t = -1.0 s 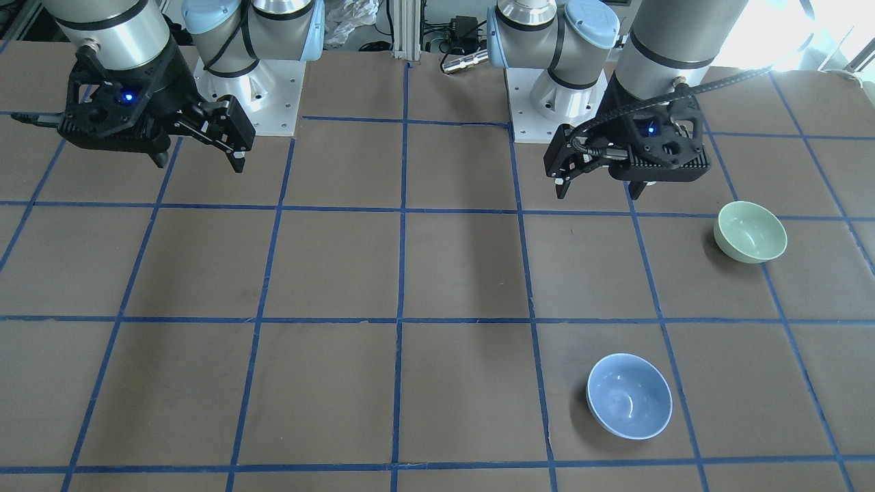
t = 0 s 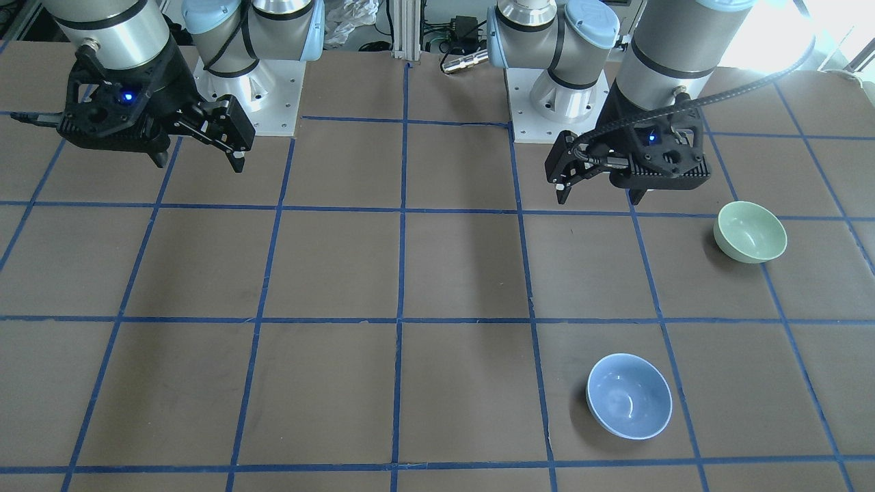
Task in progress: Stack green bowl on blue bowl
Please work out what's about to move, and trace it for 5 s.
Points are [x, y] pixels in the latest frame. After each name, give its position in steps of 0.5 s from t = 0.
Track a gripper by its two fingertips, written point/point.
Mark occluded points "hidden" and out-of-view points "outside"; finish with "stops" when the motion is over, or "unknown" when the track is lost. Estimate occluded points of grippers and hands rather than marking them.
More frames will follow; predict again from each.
green bowl: [751, 232] [751, 232] [751, 232] [751, 232] [751, 232] [751, 232] [751, 232] [756, 233] [764, 233] [757, 264] [721, 309]
robot's left gripper: [628, 201]/[563, 200] [658, 233]/[596, 234] [714, 261]/[659, 260] [762, 254]/[715, 250] [801, 227]/[759, 225] [809, 219]/[769, 220] [801, 233]/[763, 232] [785, 238]/[772, 237] [788, 237]/[786, 236] [798, 264]/[796, 264] [752, 315]/[750, 315]

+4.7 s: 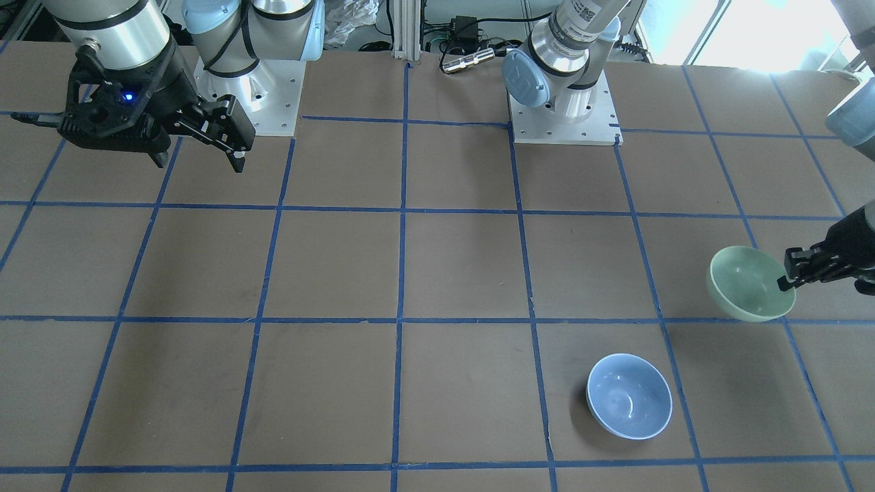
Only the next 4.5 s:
green bowl: [751, 284] [696, 329] [657, 367] [649, 391] [642, 395] [637, 396] stops
robot's left gripper: [780, 287]/[779, 287] [736, 331]/[734, 331] [686, 359]/[684, 359] [681, 381]/[679, 382] [675, 386]/[673, 386] [673, 387]/[665, 388] [695, 367]/[649, 374] [654, 296]/[597, 304] [633, 219]/[571, 222] [614, 183]/[549, 182]

